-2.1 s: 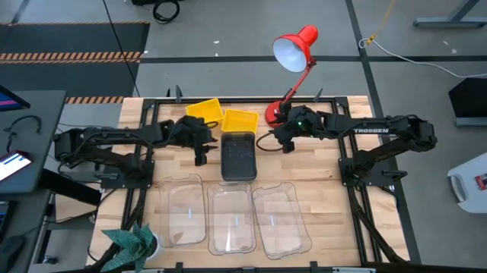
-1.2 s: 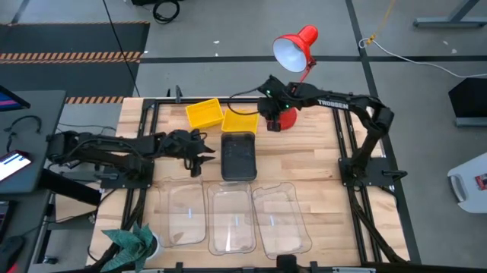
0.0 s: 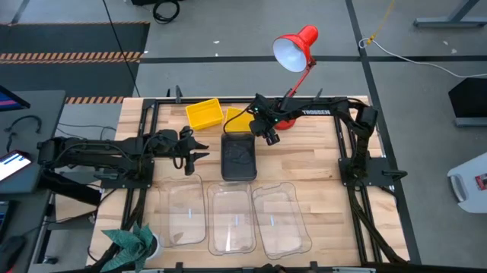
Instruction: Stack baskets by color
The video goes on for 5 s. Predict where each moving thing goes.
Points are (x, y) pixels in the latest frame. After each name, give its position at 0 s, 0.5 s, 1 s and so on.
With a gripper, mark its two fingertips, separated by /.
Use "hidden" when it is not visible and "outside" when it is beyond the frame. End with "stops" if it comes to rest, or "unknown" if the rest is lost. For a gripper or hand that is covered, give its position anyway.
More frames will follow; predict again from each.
yellow basket: (242, 121) (241, 123) (244, 119) (246, 116) (248, 112) (246, 110) (241, 116) (238, 123) (234, 127) (229, 126) (219, 119)
robot's left gripper: (209, 148)/(209, 153) (209, 148)/(210, 153) (208, 148)/(209, 153) (208, 148)/(209, 154) (207, 141)/(209, 146) (209, 127)/(211, 133) (216, 120)/(218, 131) (225, 131)/(226, 141) (223, 134)/(223, 143) (221, 140)/(221, 141) (217, 132)/(217, 132)
robot's right gripper: (259, 135)/(255, 126) (259, 133)/(255, 125) (261, 138)/(255, 131) (258, 135)/(255, 132) (259, 128)/(259, 127) (256, 125)/(256, 125) (251, 138)/(251, 138) (248, 142)/(247, 142) (247, 145)/(247, 145) (243, 144)/(241, 142) (249, 130)/(245, 122)

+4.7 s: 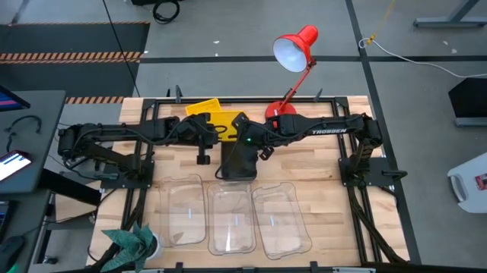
yellow basket: (226, 126) (215, 115) (206, 106) (204, 109) (202, 112) stops
robot's left gripper: (222, 140)/(222, 140) (212, 125)/(212, 126) (206, 117)/(206, 118) (204, 119)/(204, 120) (200, 119)/(201, 122) (200, 113)/(203, 121) (196, 144)/(197, 152) (189, 146)/(191, 154) (189, 157)/(191, 166) (188, 162)/(190, 171) (193, 170)/(194, 180)
robot's right gripper: (243, 140)/(239, 136) (256, 130)/(254, 121) (265, 132)/(264, 124) (266, 138)/(265, 130) (266, 139)/(265, 131) (265, 140)/(264, 132) (263, 139)/(262, 131) (259, 138)/(258, 130) (260, 140)/(259, 132) (271, 135)/(272, 127) (282, 137)/(283, 129)

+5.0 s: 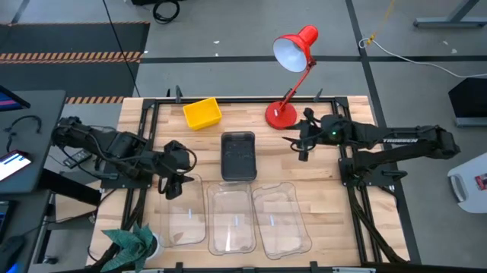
clear plastic container: (183, 210) (183, 210) (183, 210) (183, 210) (183, 210) (183, 210) (183, 210) (181, 208) (179, 205) (184, 197) (189, 188)
robot's left gripper: (193, 170)/(194, 180) (195, 179)/(196, 189) (198, 193)/(199, 203) (203, 219)/(204, 228) (203, 230)/(204, 238) (192, 237)/(193, 246) (185, 236)/(188, 248) (186, 239)/(188, 246) (188, 239)/(188, 240) (187, 229)/(187, 229) (196, 227)/(196, 227)
robot's right gripper: (282, 137)/(283, 129) (281, 148)/(282, 140) (279, 165)/(278, 157) (278, 174)/(277, 165) (279, 177)/(278, 168) stops

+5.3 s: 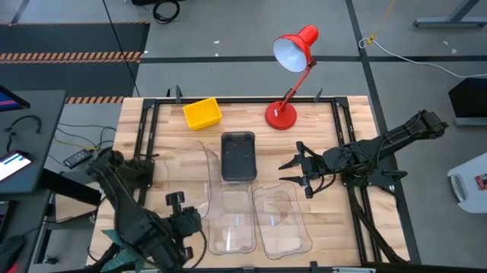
clear plastic container: (192, 182) (199, 186) (212, 196) (225, 207) (228, 212) (225, 214) (221, 216) stops
robot's left gripper: (197, 220)/(197, 220) (195, 227)/(195, 228) (207, 251)/(207, 251) (223, 247)/(223, 247) (221, 252)/(221, 253) (217, 246)/(219, 256) (205, 208)/(207, 216) (192, 187)/(195, 195) (200, 175)/(203, 185) (205, 175)/(207, 184) (209, 183)/(210, 188)
robot's right gripper: (279, 179)/(278, 169) (279, 179)/(278, 169) (279, 179)/(278, 170) (281, 184)/(279, 175) (283, 188)/(281, 179) (284, 189)/(282, 180) stops

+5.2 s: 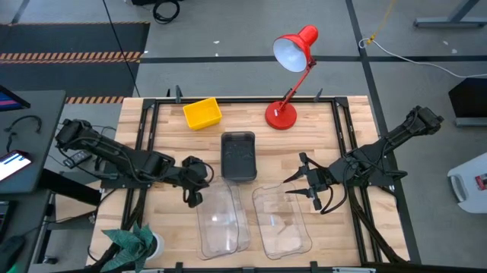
clear plastic container: (224, 218) (222, 221) (217, 225) stops
robot's left gripper: (209, 185)/(209, 186) (202, 189)/(202, 189) (200, 194)/(200, 194) (201, 192)/(202, 198) (209, 191)/(210, 199) (209, 197)/(211, 205) (210, 194)/(212, 202) (211, 192)/(213, 200) (210, 194)/(212, 203) (204, 207)/(205, 215) (203, 204)/(204, 212)
robot's right gripper: (285, 192)/(283, 183) (285, 192)/(283, 183) (285, 192)/(282, 182) (285, 192)/(283, 183) (279, 211)/(276, 202) (281, 236)/(278, 228) (288, 254)/(284, 241) (292, 262)/(287, 247) (291, 258)/(287, 247) (291, 254)/(290, 253) (297, 244)/(296, 243)

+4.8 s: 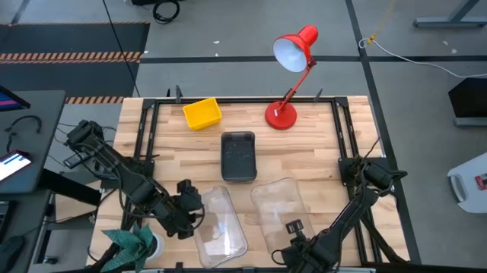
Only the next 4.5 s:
clear plastic container: (216, 226) (216, 226) (216, 226) (217, 226) (220, 225) (223, 224) (226, 223) stops
clear plastic container: (216, 226) (216, 226) (216, 226) (217, 226) (220, 225) (223, 224) (226, 223) stops
clear plastic container: (282, 218) (266, 215) (250, 212) (238, 212) (233, 214) (228, 217) stops
robot's left gripper: (204, 207)/(205, 215) (204, 194)/(205, 202) (200, 184)/(202, 192) (184, 159)/(187, 167) (174, 145)/(176, 151) (171, 141)/(173, 147) (171, 141)/(173, 147) (171, 143)/(173, 149) (185, 162)/(186, 168) (196, 179)/(196, 186)
robot's right gripper: (295, 247)/(294, 246) (294, 248)/(294, 247) (270, 251)/(269, 250) (247, 255)/(246, 253) (234, 258)/(233, 256) (238, 256)/(237, 255) (245, 256)/(244, 254) (248, 260)/(243, 249) (255, 245)/(250, 234) (264, 234)/(259, 224)

